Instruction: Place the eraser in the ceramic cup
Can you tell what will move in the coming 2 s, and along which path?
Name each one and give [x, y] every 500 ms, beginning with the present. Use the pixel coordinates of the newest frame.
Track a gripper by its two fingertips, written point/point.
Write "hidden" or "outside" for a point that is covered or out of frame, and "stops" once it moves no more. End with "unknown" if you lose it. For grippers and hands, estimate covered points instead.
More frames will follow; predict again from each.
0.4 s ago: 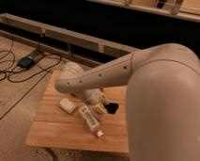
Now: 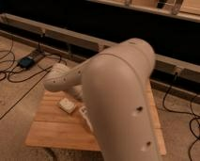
robot's right gripper: [102, 107]/[102, 104] [100, 112]/[103, 97] [101, 114]/[104, 94] [101, 114]/[104, 94] [101, 114]/[101, 91]

